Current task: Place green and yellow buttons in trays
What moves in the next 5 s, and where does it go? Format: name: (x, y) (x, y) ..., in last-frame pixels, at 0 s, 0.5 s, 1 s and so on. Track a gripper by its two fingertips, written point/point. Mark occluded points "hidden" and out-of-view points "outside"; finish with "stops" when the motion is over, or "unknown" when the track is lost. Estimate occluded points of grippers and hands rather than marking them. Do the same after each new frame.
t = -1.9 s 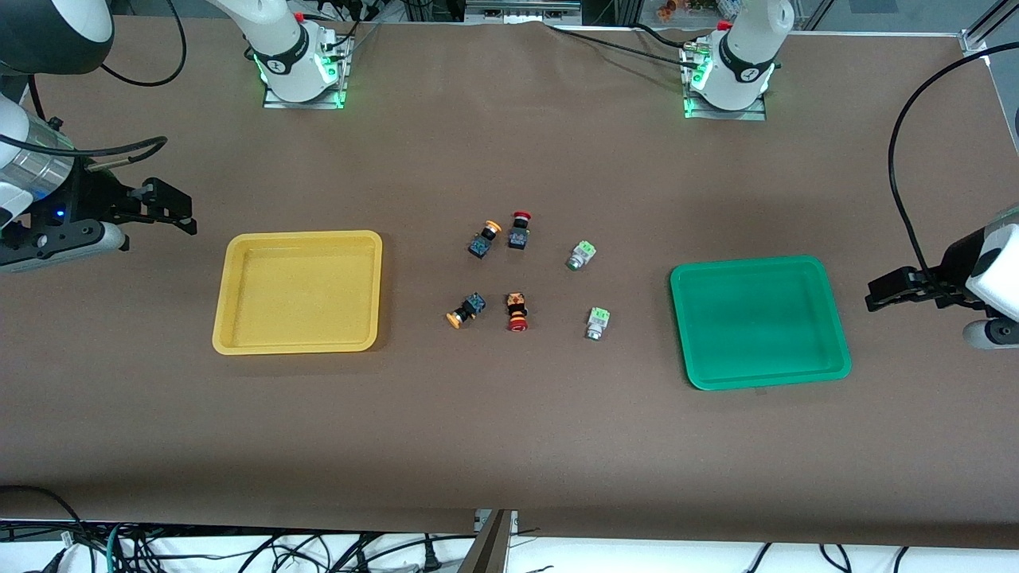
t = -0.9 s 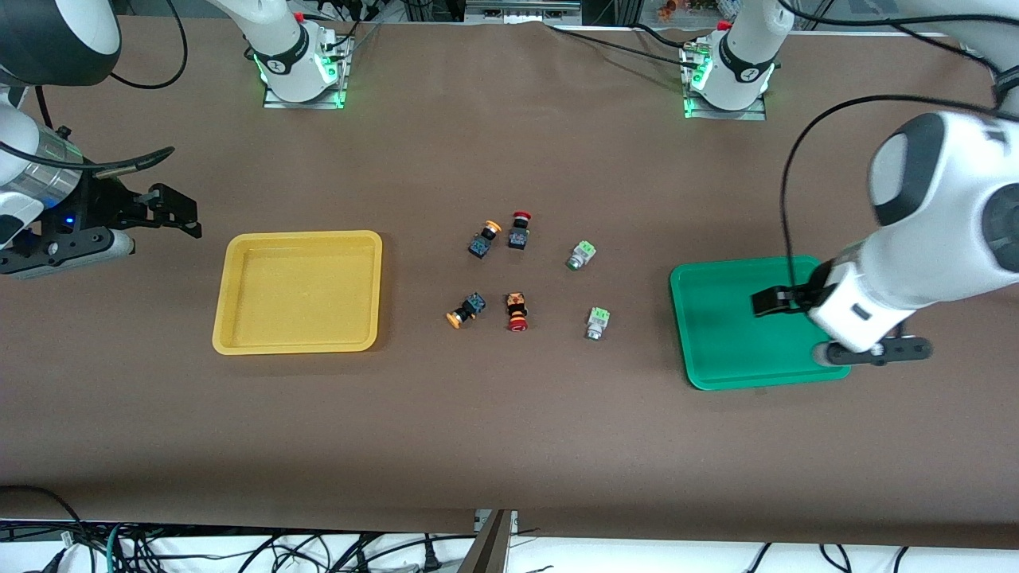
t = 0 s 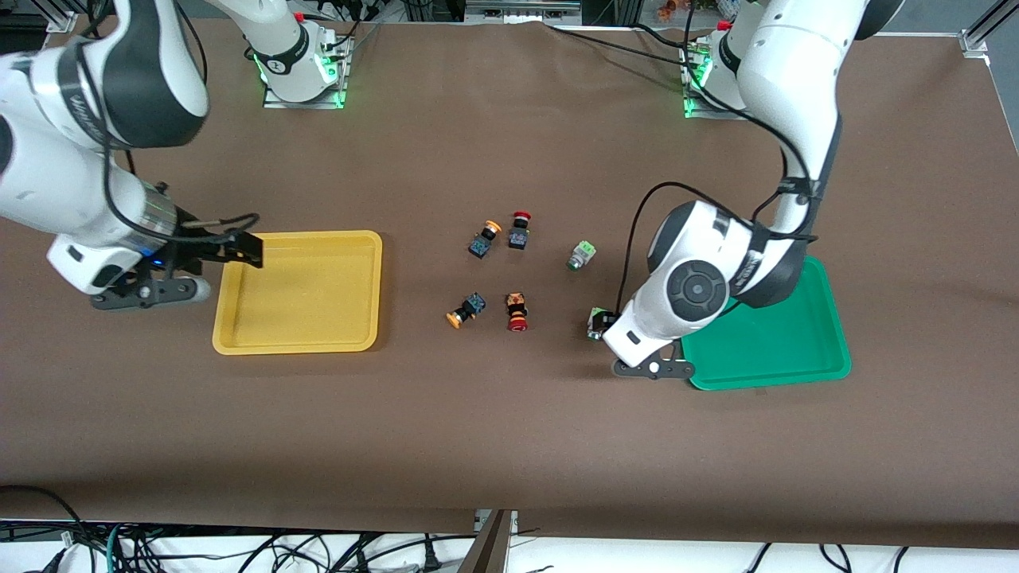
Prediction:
yellow button with black body: (465, 310) (465, 310) (465, 310) (465, 310) (465, 310) (463, 311) (426, 316) (389, 321) (304, 314) (268, 307) (273, 309)
green button with grey body: (597, 323) hidden hidden hidden hidden hidden hidden (806, 310) (800, 307) (797, 306) hidden
robot's left gripper: (604, 329)/(651, 331) (584, 320)/(627, 324) (581, 319)/(622, 323) (587, 321)/(611, 323) (605, 333)/(624, 334) (690, 332)/(711, 333) (789, 324)/(808, 326) (801, 310)/(820, 311) (791, 305)/(808, 307) (779, 310)/(817, 315) (699, 305)/(741, 311)
robot's right gripper: (204, 270)/(260, 264) (318, 279)/(368, 285) (398, 285)/(438, 302) (440, 291)/(474, 312) (450, 289)/(481, 310) (453, 293)/(481, 313) (459, 304)/(474, 314) (403, 314)/(421, 321) (290, 315)/(310, 318) (255, 300)/(275, 302) (275, 300)/(302, 304)

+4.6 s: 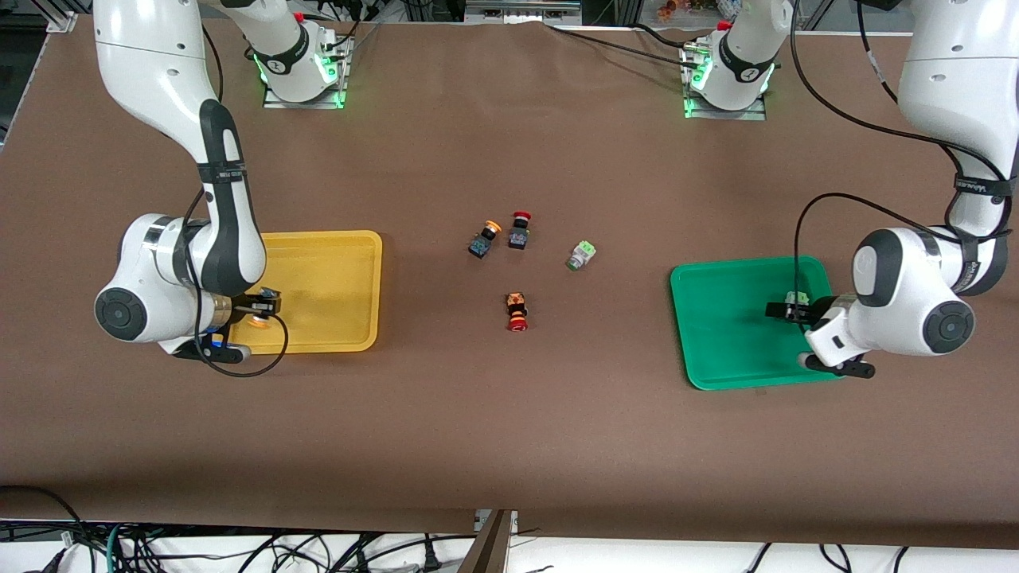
yellow button with black body: (484, 239) (484, 239) (484, 239) (484, 239) (484, 239) (484, 239) (441, 251) (349, 270) (334, 283) stops
green button with grey body: (581, 255) (581, 255) (581, 255) (581, 255) hidden hidden hidden hidden (702, 309) (717, 314) (728, 319)
robot's left gripper: (767, 312)/(807, 318) (676, 298)/(719, 305) (621, 277)/(663, 284) (584, 259)/(625, 266) (572, 251)/(611, 258) (565, 247)/(604, 255) (571, 250)/(589, 253) (589, 268)/(607, 270) (669, 298)/(688, 300) (713, 310)/(732, 312) (722, 314)/(741, 316)
robot's right gripper: (253, 300)/(276, 302) (304, 296)/(331, 301) (414, 262)/(440, 274) (455, 249)/(479, 262) (465, 240)/(490, 253) (473, 240)/(492, 250) (430, 256)/(446, 263) (340, 275)/(358, 278) (313, 286)/(334, 288) (279, 314)/(325, 315) (281, 312)/(330, 309)

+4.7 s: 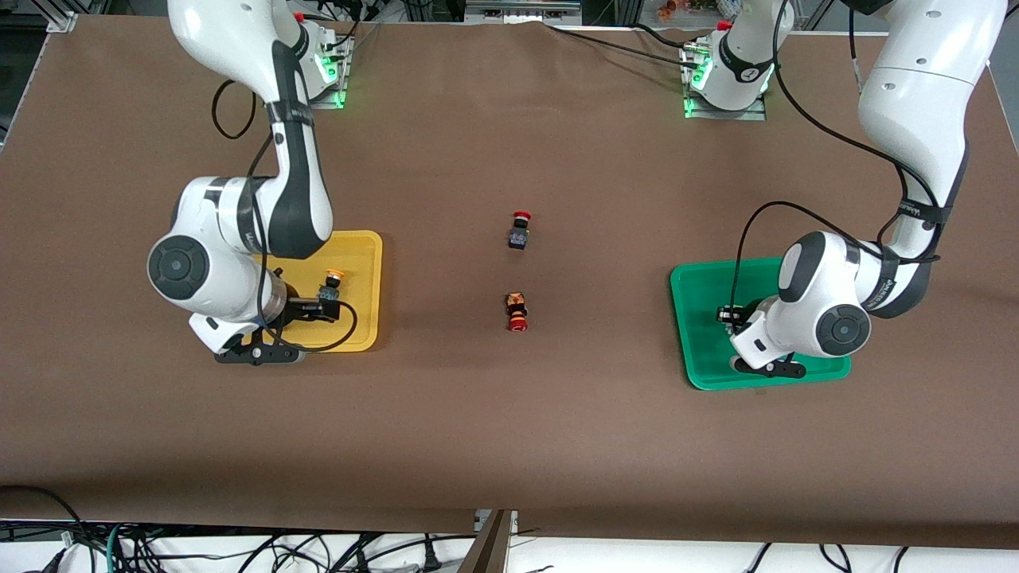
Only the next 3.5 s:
robot's left gripper: (722, 314)/(741, 316) (717, 314)/(744, 317) (732, 329)/(779, 334) (778, 352)/(833, 356) (824, 300)/(891, 301) (835, 242)/(897, 239) (827, 235)/(887, 232) (821, 235)/(881, 233)
robot's right gripper: (282, 318)/(329, 318) (272, 303)/(322, 301) (259, 287)/(311, 283) (238, 271)/(293, 263) (199, 226)/(254, 217) (178, 221)/(237, 213) (159, 229)/(220, 221) (153, 242)/(214, 236)

